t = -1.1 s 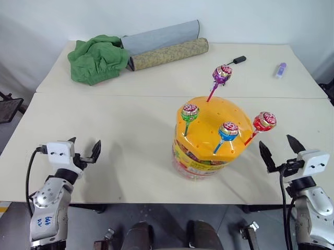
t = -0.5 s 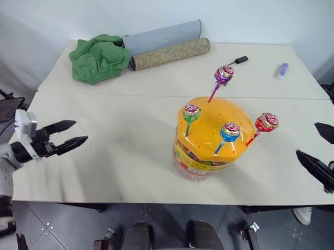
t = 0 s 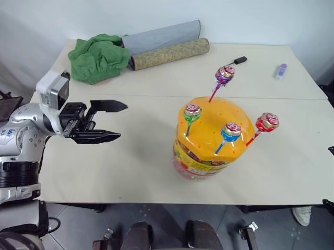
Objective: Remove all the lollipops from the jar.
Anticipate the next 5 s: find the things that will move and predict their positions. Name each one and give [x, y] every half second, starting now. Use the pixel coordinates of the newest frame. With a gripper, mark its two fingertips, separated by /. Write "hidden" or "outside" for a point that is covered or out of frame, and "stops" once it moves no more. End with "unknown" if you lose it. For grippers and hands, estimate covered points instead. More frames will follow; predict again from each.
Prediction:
green lollipop: [192, 117] [192, 117] [183, 103] [117, 80] [90, 117] [69, 147] [69, 147] [69, 147] [71, 142] [73, 137] [73, 132]
purple lollipop: [222, 80] [222, 80] [222, 80] [222, 80] [222, 80] [222, 80] [222, 80] [222, 80] [167, 105] [111, 131] [66, 154]
left gripper: [128, 107]/[121, 135] [187, 108]/[176, 140] [197, 102]/[194, 117] [123, 78]/[124, 80] [88, 102]/[95, 108] [80, 115]/[88, 126] [169, 85]/[165, 106] [224, 79]/[220, 95] [170, 105]/[168, 116] [115, 130]/[115, 136] [72, 155]/[74, 156]
right gripper: [323, 200]/[328, 148] [303, 191]/[318, 146] [294, 187]/[313, 143] [293, 180]/[311, 134] [285, 187]/[298, 138] [287, 188]/[296, 141] [319, 177]/[333, 139] [323, 189]/[333, 148] [304, 185]/[312, 144] [286, 182]/[290, 140] [271, 179]/[272, 136]

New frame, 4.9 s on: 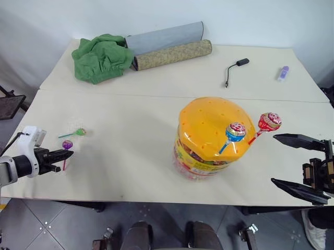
purple lollipop: [66, 151] [76, 150] [89, 145] hidden hidden hidden hidden hidden hidden hidden hidden
red lollipop: [264, 126] [265, 126] [267, 126] [271, 126] [285, 142] [300, 158] [281, 161] hidden [276, 160] stops
blue lollipop: [229, 135] [229, 135] [229, 135] [229, 135] [229, 135] [229, 135] [229, 135] [229, 135] [239, 130] [300, 109] [325, 142]
left gripper: [72, 151]/[74, 153] [92, 147]/[91, 156] [118, 138]/[113, 156] [143, 132]/[134, 159] [147, 135]/[138, 161] [152, 138]/[142, 164] [144, 131]/[136, 154] [137, 130]/[132, 152] [145, 125]/[141, 150] [158, 131]/[151, 159] [165, 151]/[155, 176]
right gripper: [271, 179]/[273, 136] [263, 168]/[264, 134] [254, 154]/[254, 132] [256, 132]/[256, 127] [275, 149]/[280, 145] [295, 165]/[303, 163] [290, 146]/[297, 128] [227, 158]/[226, 124] [213, 145]/[212, 133] [273, 117]/[274, 114] [309, 147]/[312, 145]

